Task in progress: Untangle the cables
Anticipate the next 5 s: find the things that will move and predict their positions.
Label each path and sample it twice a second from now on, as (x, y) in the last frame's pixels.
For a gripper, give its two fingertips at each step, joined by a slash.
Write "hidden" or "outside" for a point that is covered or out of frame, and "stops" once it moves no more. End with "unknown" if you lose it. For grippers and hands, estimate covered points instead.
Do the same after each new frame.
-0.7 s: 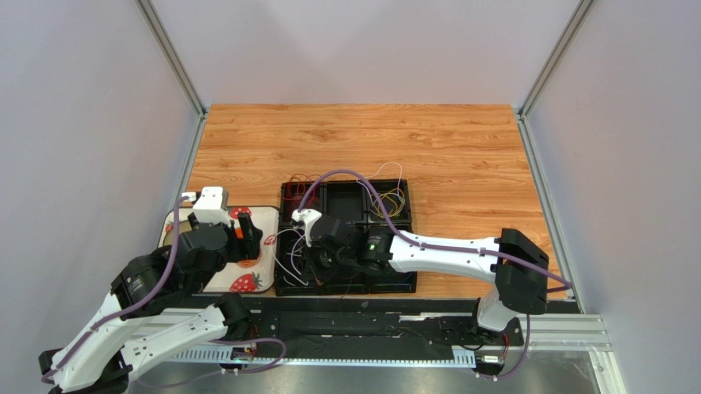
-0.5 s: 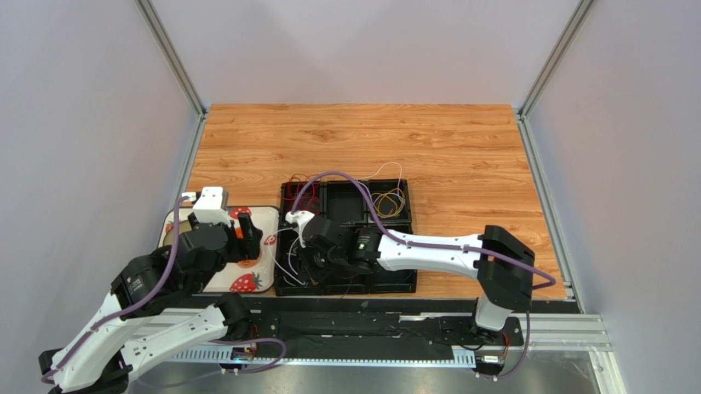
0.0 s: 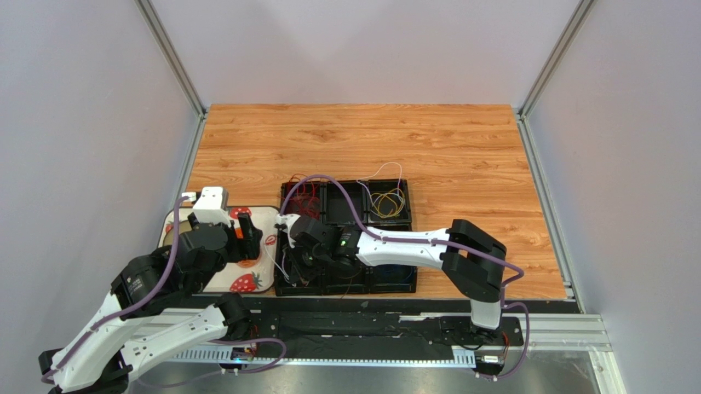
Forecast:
white cable: (290, 256) (292, 257) (299, 258) (303, 258) stops
blue cable: (391, 264) (391, 264) (399, 261) (404, 258) stops
robot's right gripper: (291, 281)/(291, 281) (296, 270)/(296, 270) (303, 263)/(303, 263) (314, 270)/(314, 270) (310, 263)/(316, 259) (332, 248)/(351, 236) (338, 249)/(358, 236) (336, 238)/(357, 229) (341, 239)/(345, 237) (316, 243)/(316, 243) (306, 254)/(316, 248)

